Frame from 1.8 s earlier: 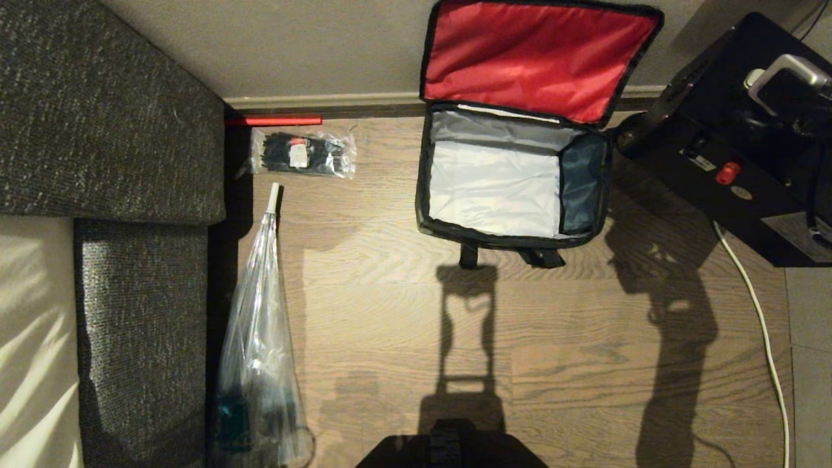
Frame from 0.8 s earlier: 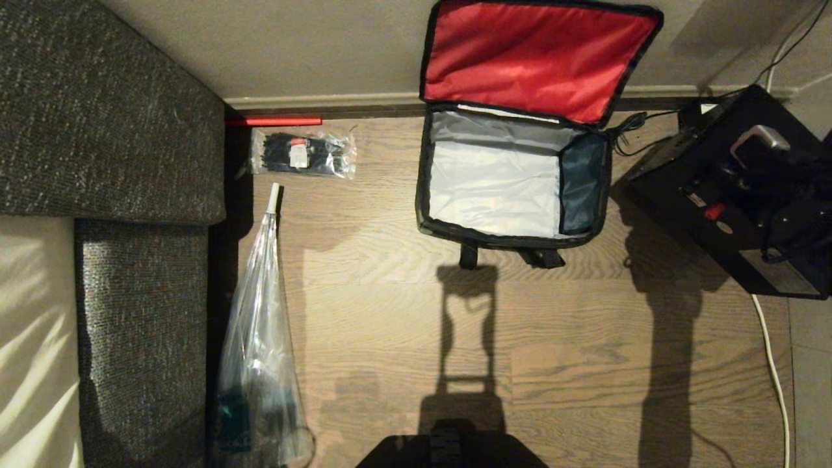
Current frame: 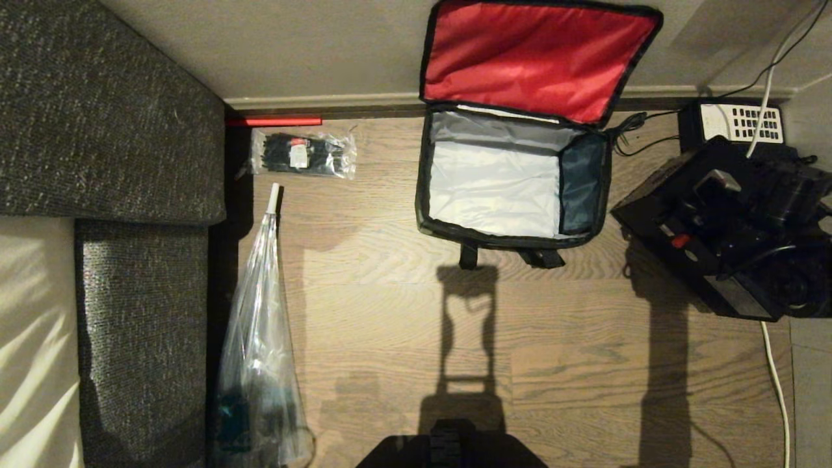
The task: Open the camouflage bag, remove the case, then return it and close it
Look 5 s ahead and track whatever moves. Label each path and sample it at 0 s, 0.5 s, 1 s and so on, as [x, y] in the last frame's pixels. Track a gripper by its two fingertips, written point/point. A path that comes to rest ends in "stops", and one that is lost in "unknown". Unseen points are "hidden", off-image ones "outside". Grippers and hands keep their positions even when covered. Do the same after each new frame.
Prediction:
robot's right gripper: [806, 201]/[815, 195] [788, 215]/[802, 206] [725, 264]/[768, 234] [729, 249]/[787, 211] outside outside outside outside stops

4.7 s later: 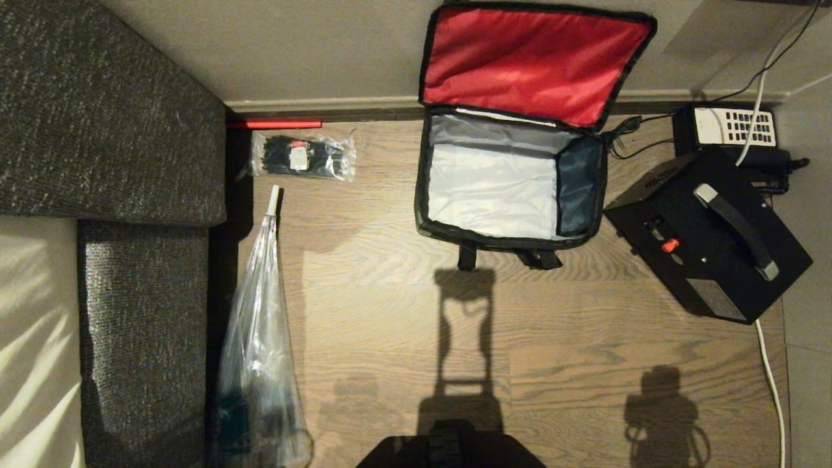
robot's right gripper: outside outside outside outside outside [733, 247]/[734, 247] [688, 257]/[717, 255] [702, 266]/[766, 248] [755, 279]/outside [733, 249]/[817, 216] [726, 235]/[806, 200]

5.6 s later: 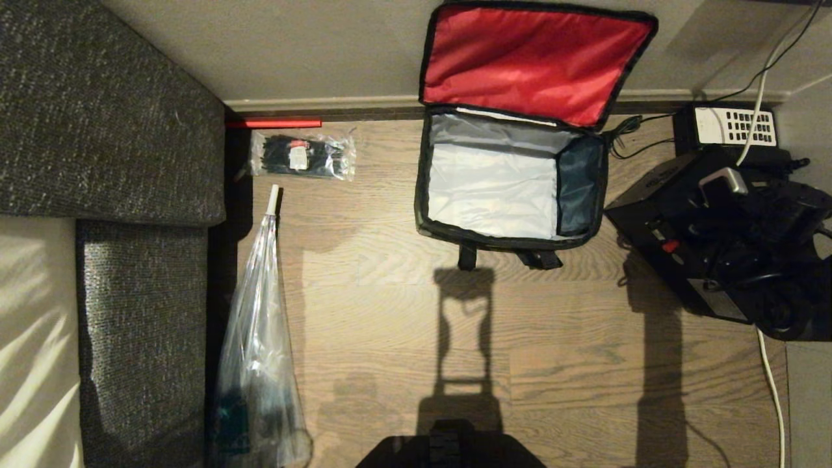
black case with handle: [712, 233] [722, 228] [724, 227] [722, 227] [740, 207] [757, 187] [760, 167] [736, 155] [700, 147] [645, 138] [596, 141]
robot's right gripper: [737, 219]/[820, 187] [772, 205]/outside [782, 209]/outside [799, 205]/[814, 199] outside outside outside outside [799, 69]/[819, 57] [714, 60]/[732, 47] [632, 70]/[646, 56]

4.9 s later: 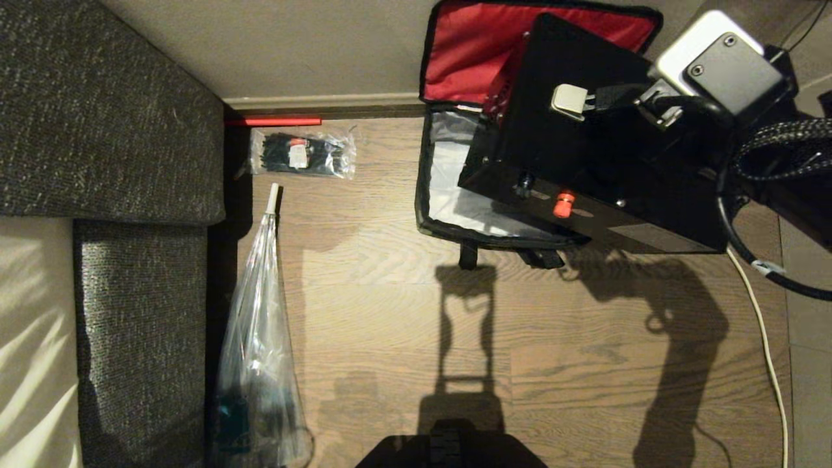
black case with handle: [605, 139] [572, 148] [550, 144] [534, 147] [534, 153] [532, 160] [533, 156] [534, 156] [536, 163] [538, 168] [543, 168]
robot's right gripper: [653, 63]/[668, 49] [594, 74]/[607, 60] [562, 68]/[573, 53] [540, 81]/[551, 67] [543, 92]/[553, 79] [542, 102]/[551, 90] [541, 94]/[550, 82] [535, 95]/[543, 81] [532, 111]/[539, 97] [540, 114]/[547, 100] [545, 120]/[552, 106]

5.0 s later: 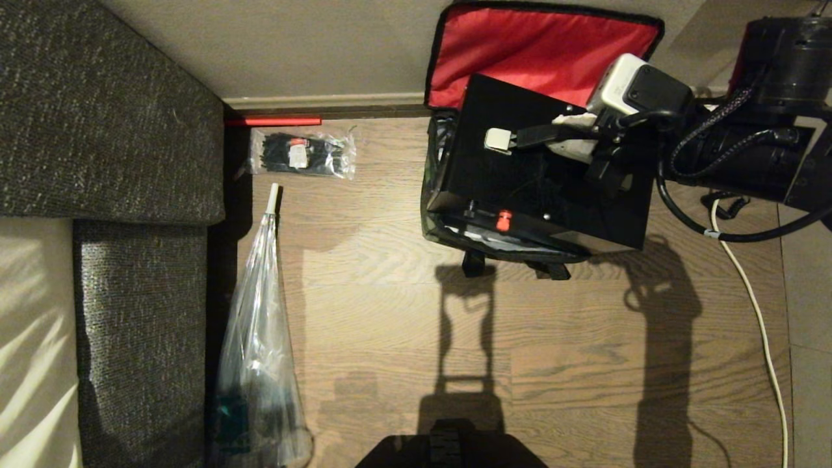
black case with handle: [543, 168] [547, 169] [550, 170] [555, 170] [561, 163] [566, 170] [566, 175] [562, 182] [570, 180] [579, 172] [582, 166]
camouflage bag with red-lined lid: [533, 138] [537, 138] [539, 138] [540, 138] [541, 137] [545, 139] [547, 140] [548, 143] [551, 143] stops
robot's right gripper: [545, 120]/[552, 106] [551, 124]/[558, 111] [553, 122]/[559, 108] [553, 120]/[558, 105] [561, 114]/[566, 99] [566, 125]/[571, 111] [565, 135]/[570, 121] [562, 147]/[566, 134] [572, 142]/[577, 128] [587, 126]/[592, 112] [592, 118]/[598, 103]

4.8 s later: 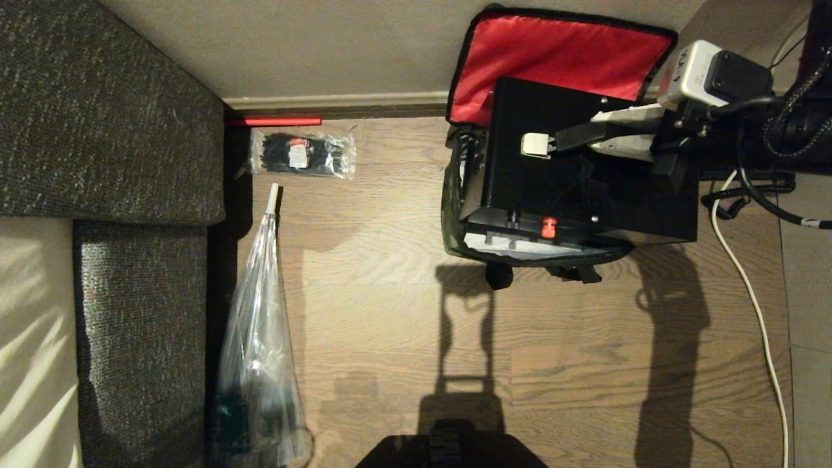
black case with handle: [582, 165] [582, 168] [581, 172] [576, 179] [568, 186] [564, 193] [560, 203] [557, 212] stops
camouflage bag with red-lined lid: [555, 142] [555, 142] [556, 142] [557, 143] [559, 144] [562, 146] [565, 152] [566, 159] stops
robot's right gripper: [591, 120]/[597, 105] [592, 121]/[597, 106] [589, 130]/[594, 116] [580, 146]/[584, 133] [570, 154]/[574, 142] [563, 164]/[567, 152] [559, 180]/[562, 169] [553, 193]/[556, 184] [554, 231]/[563, 194] [597, 259]/[608, 219] [679, 264]/[681, 263]

